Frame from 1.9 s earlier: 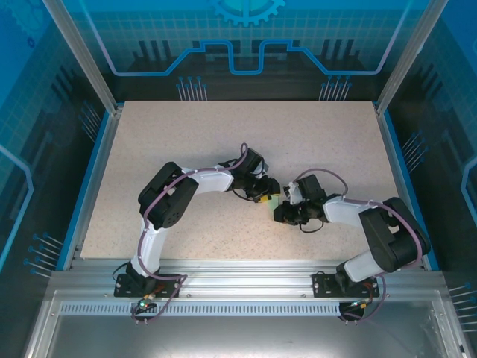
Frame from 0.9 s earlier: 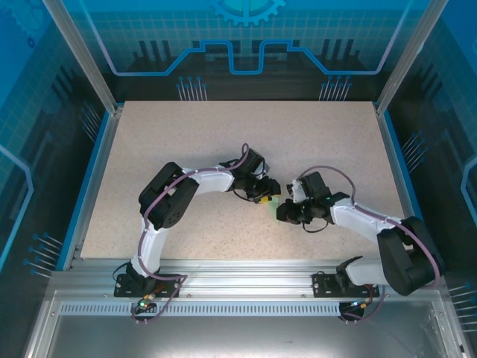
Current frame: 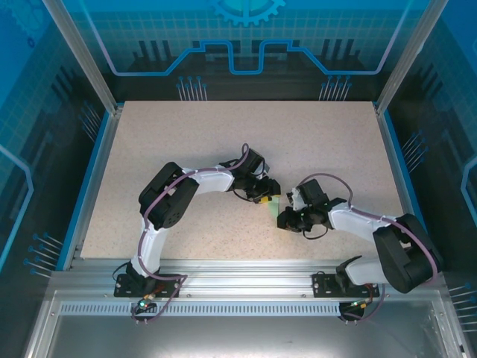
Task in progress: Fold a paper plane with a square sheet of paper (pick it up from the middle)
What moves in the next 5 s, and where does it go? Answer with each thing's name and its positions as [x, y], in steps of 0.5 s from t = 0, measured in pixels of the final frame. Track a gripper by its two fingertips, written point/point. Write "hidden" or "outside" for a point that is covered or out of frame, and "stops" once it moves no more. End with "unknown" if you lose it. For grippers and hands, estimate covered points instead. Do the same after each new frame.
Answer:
robot's left gripper: [270, 200]/[279, 196] [270, 200]/[279, 196] [267, 198]/[279, 193] [265, 193]/[277, 189] [266, 196]/[277, 192] [262, 182]/[272, 179] [255, 168]/[266, 164] [255, 177]/[265, 173] [266, 193]/[276, 190] [262, 186]/[272, 183] [259, 179]/[270, 176]
robot's right gripper: [277, 225]/[279, 226] [271, 214]/[272, 215] stops

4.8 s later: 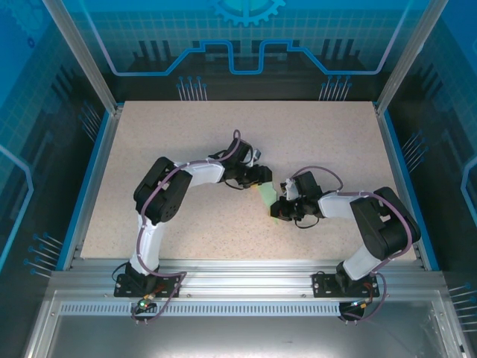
robot's left gripper: [260, 183]/[271, 180] [257, 172]/[268, 169] [255, 177]/[266, 174] [262, 190]/[273, 188] [264, 195]/[275, 192] [264, 194]/[275, 191] [262, 191]/[272, 188] [255, 174]/[265, 170] [247, 172]/[258, 168] [251, 192]/[264, 188] [256, 200]/[270, 196]
robot's right gripper: [270, 215]/[271, 215] [270, 215]/[271, 215] [270, 215]/[271, 215] [270, 215]/[271, 215] [270, 215]/[271, 215] [270, 215]/[271, 215] [270, 215]/[271, 215] [270, 215]/[271, 215] [272, 216]/[275, 217] [291, 200]/[298, 202] [293, 210]/[302, 213]

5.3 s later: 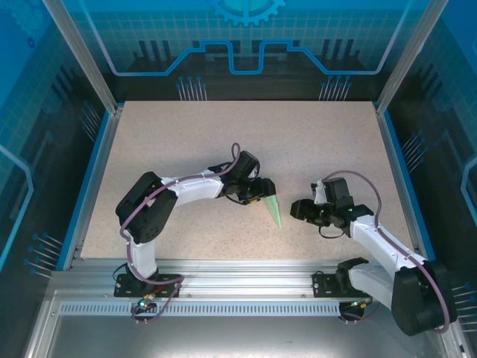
robot's left gripper: [259, 199]/[273, 194] [260, 199]/[274, 194] [263, 196]/[276, 191] [262, 197]/[274, 193] [262, 197]/[274, 193] [264, 197]/[270, 195] [260, 199]/[262, 198] [257, 203]/[259, 202] stops
robot's right gripper: [291, 211]/[302, 214] [290, 213]/[302, 217] [287, 214]/[299, 218] [283, 206]/[295, 210] [283, 206]/[296, 210] [283, 205]/[295, 209] [276, 206]/[288, 209] [268, 206]/[280, 208] [265, 209]/[273, 210] [265, 210]/[272, 210] [269, 211]/[272, 211]

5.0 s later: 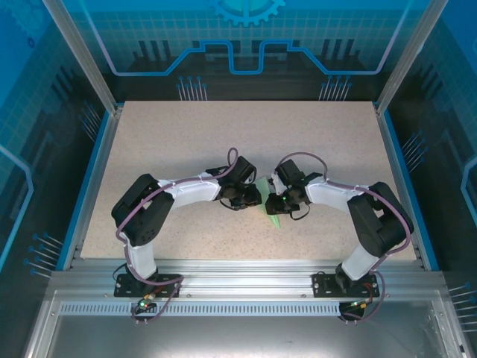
green paper plane: [266, 197] [265, 183] [264, 177] [264, 181] stops
robot's left gripper: [254, 205]/[258, 203] [239, 199]/[249, 196] [215, 200]/[226, 196] [209, 202]/[221, 197] [209, 202]/[222, 197] [209, 203]/[221, 197] [205, 200]/[218, 194] [163, 187]/[188, 177] [130, 188]/[155, 175] [140, 181]/[166, 174] [146, 171]/[172, 167]
robot's right gripper: [269, 211]/[272, 211] [270, 202]/[270, 202] [270, 188]/[270, 188] [267, 194]/[269, 193] [265, 195]/[269, 195] [261, 193]/[267, 193] [270, 172]/[283, 170] [325, 173]/[349, 177] [319, 169]/[341, 170] [308, 169]/[333, 166] [307, 170]/[332, 166]

